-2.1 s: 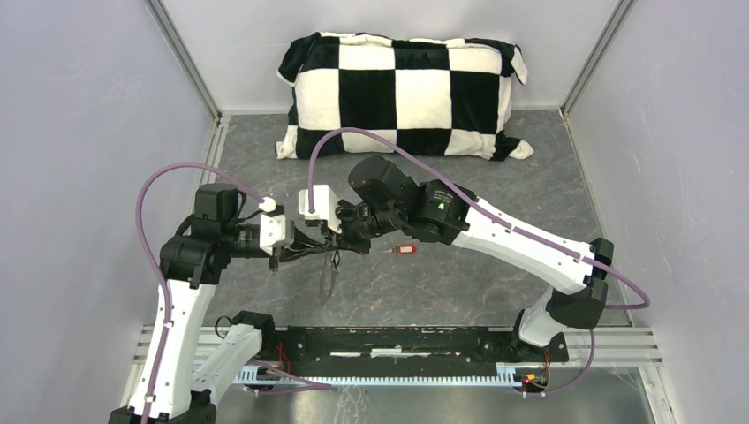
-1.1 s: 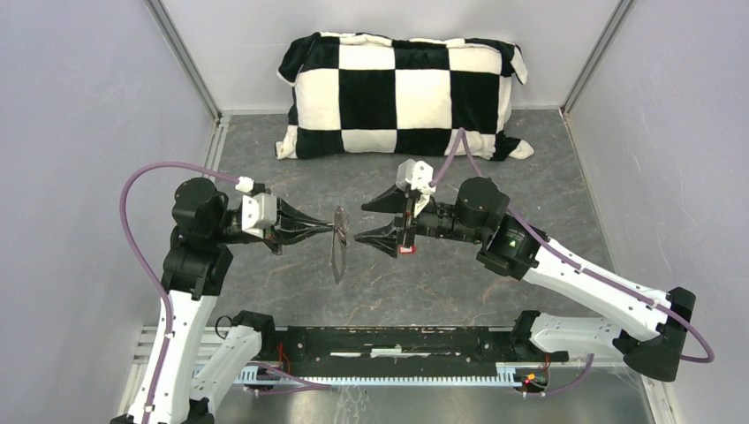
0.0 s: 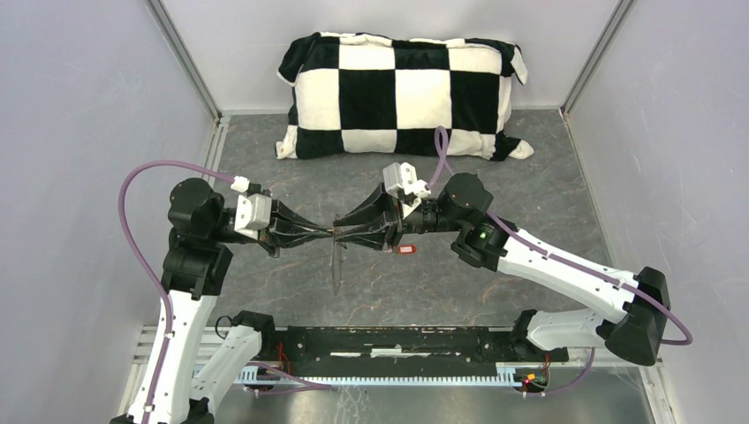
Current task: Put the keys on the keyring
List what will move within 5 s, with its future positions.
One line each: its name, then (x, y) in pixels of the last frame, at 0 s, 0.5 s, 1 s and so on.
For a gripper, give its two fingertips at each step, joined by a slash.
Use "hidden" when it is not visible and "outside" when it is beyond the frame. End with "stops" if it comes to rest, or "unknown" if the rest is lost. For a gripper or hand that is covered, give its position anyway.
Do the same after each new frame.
large flat metal keyring: (336, 254) (338, 260) (339, 264) (340, 268) (342, 268) (344, 263) (352, 241) (351, 240) (354, 241) stops
small key with black tag: (342, 242) (343, 245) (345, 250) (347, 255) (348, 256) (350, 251) (356, 227) (356, 221) (360, 222) (364, 235) (359, 236)
robot's left gripper: (333, 232)/(333, 232) (334, 228)/(334, 241) (335, 230)/(334, 248) (340, 242)/(339, 256) (339, 249)/(339, 249) (342, 244)/(342, 244) (350, 220)/(350, 220) (351, 216)/(351, 216) (351, 217)/(351, 217) (352, 219)/(352, 219) (352, 227)/(352, 227)
robot's right gripper: (335, 235)/(334, 224) (336, 234)/(336, 234) (341, 238)/(341, 238) (340, 246)/(340, 246) (338, 247)/(338, 247) (352, 243)/(355, 221) (361, 242)/(365, 216) (357, 221)/(359, 214) (358, 215)/(358, 215) (365, 234)/(365, 231) (361, 227)/(364, 205)

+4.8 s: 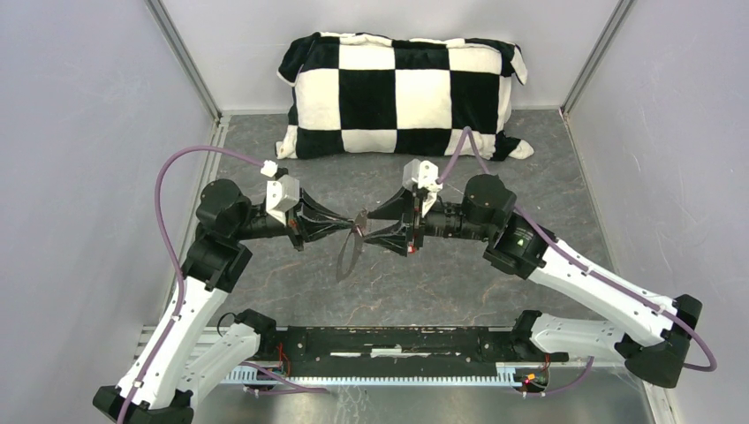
large flat metal keyring: (351, 245) (351, 247) (352, 251) (353, 258) (354, 266) (355, 270) (357, 269) (359, 269) (361, 269) (363, 251) (367, 244)
small key with black tag: (359, 234) (358, 238) (358, 242) (361, 246) (356, 252) (352, 256) (353, 257) (354, 259) (356, 261) (358, 251) (362, 242)
robot's left gripper: (352, 223)/(352, 223) (352, 228)/(352, 228) (352, 228)/(352, 228) (350, 230)/(349, 246) (348, 239)/(345, 260) (347, 249)/(346, 254) (344, 247)/(343, 258) (343, 252)/(343, 255) (344, 255)/(344, 255) (349, 241)/(349, 241) (353, 230)/(353, 230)
robot's right gripper: (364, 237)/(367, 216) (354, 227)/(357, 208) (352, 226)/(353, 224) (355, 235)/(355, 235) (352, 251)/(352, 251) (343, 249)/(343, 249) (345, 250)/(345, 250) (344, 251)/(344, 251) (342, 254)/(342, 251) (377, 245)/(384, 222) (368, 246)/(375, 218)

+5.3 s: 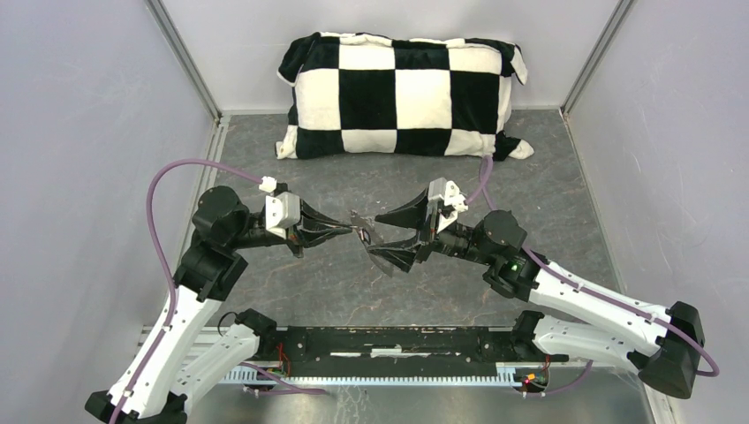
large flat metal keyring: (371, 242) (366, 242) (362, 242) (357, 241) (356, 246) (358, 249) (353, 255) (354, 253) (359, 248) stops
robot's right gripper: (368, 247)/(374, 218) (358, 246)/(366, 220) (365, 231)/(366, 229) (365, 244)/(372, 221) (360, 230)/(364, 212) (360, 233)/(360, 227) (360, 234)/(360, 232) (360, 245)/(361, 232) (364, 223)/(365, 207) (357, 231)/(356, 218) (354, 228)/(354, 227)

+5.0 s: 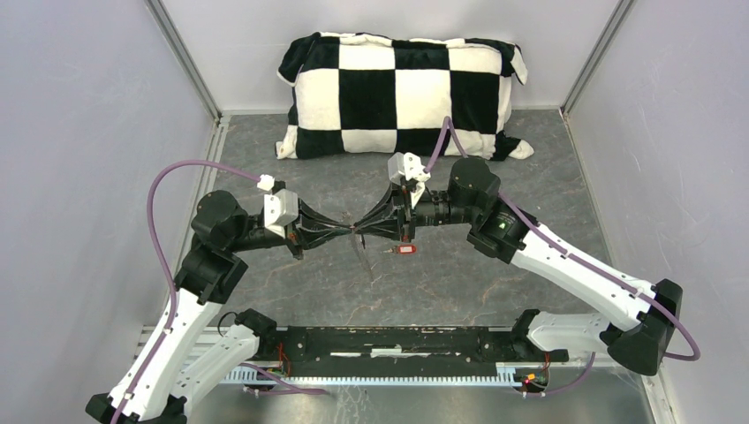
large flat metal keyring: (359, 247) (362, 256) (355, 261) (352, 268) (356, 247) (359, 227) (359, 225) (360, 226) (360, 226) (360, 230) (359, 238)
small key with black tag: (362, 240) (365, 242) (362, 247) (359, 252) (359, 234) (361, 217) (362, 211) (364, 213) (366, 216) (367, 218) (368, 223)
robot's left gripper: (352, 229)/(352, 229) (351, 229)/(352, 243) (352, 235)/(352, 244) (349, 246)/(349, 246) (354, 231)/(354, 231) (356, 205)/(356, 205) (356, 203)/(356, 203) (355, 203)/(355, 203) (354, 203)/(354, 203) (355, 209)/(355, 209) (356, 218)/(356, 218)
robot's right gripper: (354, 228)/(354, 227) (356, 231)/(356, 231) (352, 239)/(352, 239) (347, 244)/(347, 244) (374, 225)/(380, 203) (365, 219)/(373, 194) (359, 219)/(366, 197) (355, 214)/(358, 206) (362, 219)/(365, 212) (359, 229)/(361, 221) (370, 236)/(373, 208)

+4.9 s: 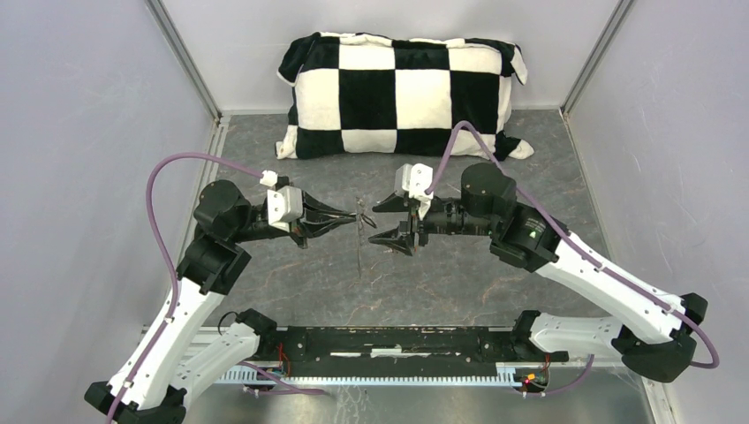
large flat metal keyring: (359, 237) (358, 245) (357, 248) (361, 250) (364, 253) (361, 253) (357, 263) (351, 262) (360, 253) (359, 253) (352, 256)
small key with black tag: (369, 221) (364, 232) (364, 235) (365, 238) (364, 239) hidden hidden hidden (358, 239) (355, 238) (352, 238)
robot's left gripper: (356, 217)/(356, 217) (356, 225)/(356, 225) (356, 228)/(356, 228) (356, 220)/(356, 233) (353, 230)/(352, 241) (351, 236)/(350, 237) (346, 232)/(346, 239) (340, 223)/(340, 235) (343, 230)/(343, 236) (344, 236)/(344, 239) (341, 231)/(341, 240)
robot's right gripper: (369, 238)/(372, 211) (358, 232)/(358, 209) (355, 222)/(355, 222) (355, 226)/(355, 226) (354, 232)/(354, 232) (349, 235)/(349, 235) (346, 234)/(346, 234) (345, 231)/(345, 231) (344, 232)/(344, 232) (343, 234)/(343, 234) (340, 237)/(340, 237)

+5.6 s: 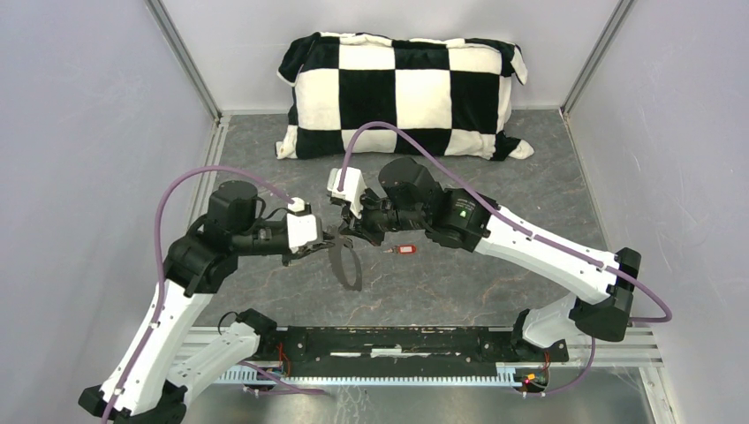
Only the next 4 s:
large flat metal keyring: (344, 260) (347, 257) (354, 253) (361, 253) (369, 253) (369, 255) (365, 257) (361, 260) (361, 265)
small key with black tag: (348, 237) (350, 242) (353, 244) (358, 243) (362, 242) (363, 242) (363, 243) (362, 245) hidden
robot's left gripper: (335, 239)/(335, 243) (341, 233)/(343, 247) (344, 240)/(345, 246) (344, 245)/(344, 245) (351, 242)/(351, 242) (360, 237)/(360, 237) (359, 238)/(359, 238) (357, 236)/(357, 241) (348, 246)/(348, 247)
robot's right gripper: (339, 230)/(339, 230) (339, 231)/(339, 231) (339, 234)/(339, 234) (339, 237)/(339, 237) (366, 217)/(372, 198) (363, 238)/(363, 219) (358, 239)/(357, 226) (351, 233)/(351, 233) (344, 242)/(344, 242)

